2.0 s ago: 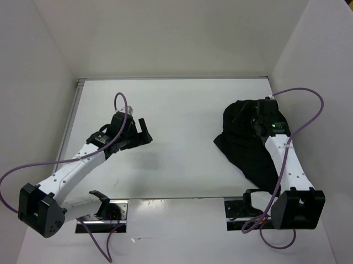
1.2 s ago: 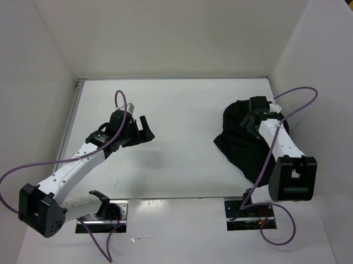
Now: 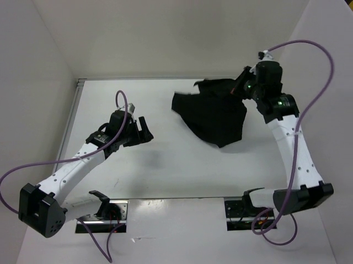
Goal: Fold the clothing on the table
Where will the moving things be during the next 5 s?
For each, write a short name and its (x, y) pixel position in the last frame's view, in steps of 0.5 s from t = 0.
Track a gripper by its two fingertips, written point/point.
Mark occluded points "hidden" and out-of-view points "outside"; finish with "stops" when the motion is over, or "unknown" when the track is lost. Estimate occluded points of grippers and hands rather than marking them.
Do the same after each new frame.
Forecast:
black pleated skirt: (214, 112) (197, 138) (200, 134) (194, 129) (187, 123) (179, 126) (178, 129) (178, 129) (173, 124) (168, 119) (164, 114)
robot's left gripper: (138, 139)/(152, 136) (138, 137)/(153, 133) (167, 134)/(181, 133) (181, 132)/(181, 132) (200, 90)/(200, 90) (175, 117)/(176, 118) (151, 127)/(167, 124) (156, 152)/(171, 147) (161, 148)/(173, 144) (148, 113)/(148, 113) (143, 126)/(155, 121)
robot's right gripper: (228, 85)/(228, 85) (172, 123)/(183, 122) (208, 110)/(222, 112) (213, 120)/(227, 123) (213, 121)/(226, 124) (215, 108)/(228, 112) (204, 118)/(215, 121) (191, 127)/(200, 128) (191, 128)/(200, 129) (191, 128)/(200, 129) (182, 123)/(191, 124)

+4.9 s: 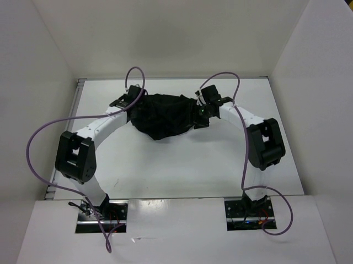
black pleated skirt: (164, 114) (163, 115) (163, 115) (162, 116) (159, 119) (157, 121) (166, 121) (179, 120) (181, 120) (181, 118) (181, 110)
robot's left gripper: (143, 121)/(155, 116) (148, 136)/(158, 127) (146, 134)/(152, 124) (150, 132)/(150, 131) (152, 109)/(152, 109) (152, 121)/(152, 121) (154, 123)/(154, 123) (160, 143)/(160, 143) (158, 158)/(165, 156) (158, 140)/(164, 137) (148, 118)/(156, 112)
robot's right gripper: (184, 126)/(193, 128) (177, 123)/(186, 124) (175, 122)/(184, 124) (175, 122)/(184, 123) (175, 130)/(184, 131) (175, 117)/(184, 118) (175, 126)/(175, 126) (205, 112)/(205, 112) (199, 107)/(209, 108) (193, 128)/(202, 129) (182, 143)/(190, 143)

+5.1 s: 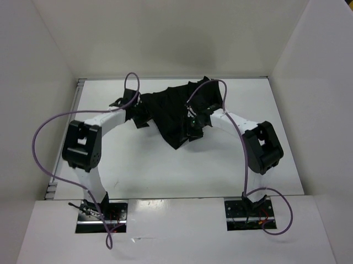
black pleated skirt: (181, 108) (181, 108) (181, 108) (181, 108) (181, 108) (181, 109) (190, 107) (186, 123) (182, 132) (181, 133) (180, 129)
robot's left gripper: (149, 125)/(159, 119) (159, 142)/(169, 135) (158, 140)/(168, 134) (157, 141)/(166, 135) (162, 139)/(166, 136) (167, 138)/(170, 136) (192, 107)/(192, 107) (163, 144)/(163, 144) stops
robot's right gripper: (181, 140)/(189, 140) (175, 135)/(181, 135) (177, 137)/(177, 137) (172, 127)/(172, 127) (175, 140)/(179, 140) (185, 123)/(190, 124) (211, 110)/(217, 112) (205, 119)/(212, 121) (196, 135)/(204, 136) (189, 137)/(197, 137) (188, 144)/(188, 144)

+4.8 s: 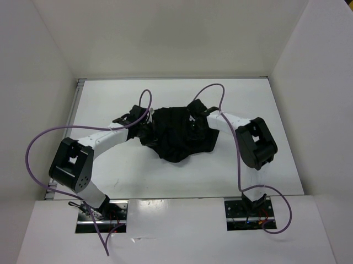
black pleated skirt: (181, 133) (178, 124) (183, 125) (184, 124) (184, 122) (183, 122) (181, 120) (174, 120) (168, 120) (177, 124) (185, 127)
robot's left gripper: (160, 144)/(160, 144) (159, 139)/(159, 139) (159, 140)/(159, 140) (160, 140)/(160, 140) (157, 137)/(157, 137) (156, 136)/(156, 136) (149, 133)/(149, 133) (140, 131)/(140, 131) (125, 128)/(125, 128) (118, 130)/(119, 129) (122, 139)/(126, 134)
robot's right gripper: (187, 143)/(191, 143) (192, 103)/(192, 103) (201, 98)/(209, 99) (185, 125)/(194, 124) (185, 146)/(193, 145) (180, 147)/(188, 145) (193, 150)/(200, 148) (205, 145)/(212, 144) (204, 138)/(213, 140) (211, 133)/(220, 137) (220, 133)/(228, 135)

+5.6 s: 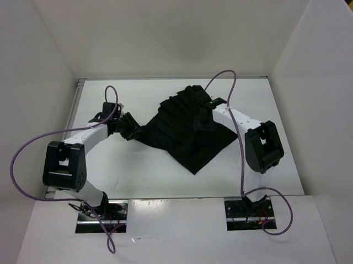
black pleated skirt: (187, 129) (187, 129) (187, 129) (187, 129) (187, 132) (188, 133) (188, 130) (182, 118) stops
robot's left gripper: (141, 136)/(145, 131) (142, 137)/(147, 132) (143, 135)/(148, 131) (143, 135)/(148, 131) (144, 134)/(148, 130) (149, 135)/(152, 132) (150, 119)/(150, 119) (139, 105)/(144, 99) (141, 131)/(143, 130) (147, 140)/(151, 136) (153, 148)/(157, 144)
robot's right gripper: (199, 132)/(207, 132) (201, 131)/(201, 131) (200, 140)/(209, 140) (202, 142)/(202, 142) (204, 139)/(212, 139) (195, 132)/(203, 131) (193, 134)/(202, 133) (197, 134)/(206, 133) (215, 121)/(224, 124) (217, 121)/(226, 124) (219, 128)/(227, 131)

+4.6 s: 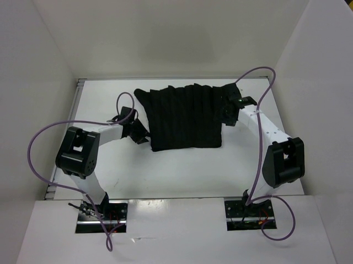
black pleated skirt: (183, 116) (184, 118) (186, 120) (190, 118) (183, 114) (180, 114) (181, 114) (181, 113) (181, 113) (182, 104) (200, 103)
robot's left gripper: (148, 140)/(152, 137) (154, 148)/(158, 145) (160, 151)/(164, 148) (169, 148)/(169, 148) (152, 138)/(152, 138) (145, 143)/(152, 137) (146, 151)/(153, 145) (154, 143)/(154, 143) (155, 143)/(155, 143) (151, 101)/(151, 101) (143, 105)/(143, 105)
robot's right gripper: (217, 121)/(226, 124) (219, 129)/(227, 132) (220, 134)/(227, 138) (230, 128)/(237, 132) (227, 130)/(234, 134) (220, 133)/(226, 137) (216, 133)/(222, 137) (217, 130)/(223, 134) (217, 137)/(222, 139) (218, 94)/(218, 94) (221, 96)/(221, 96)

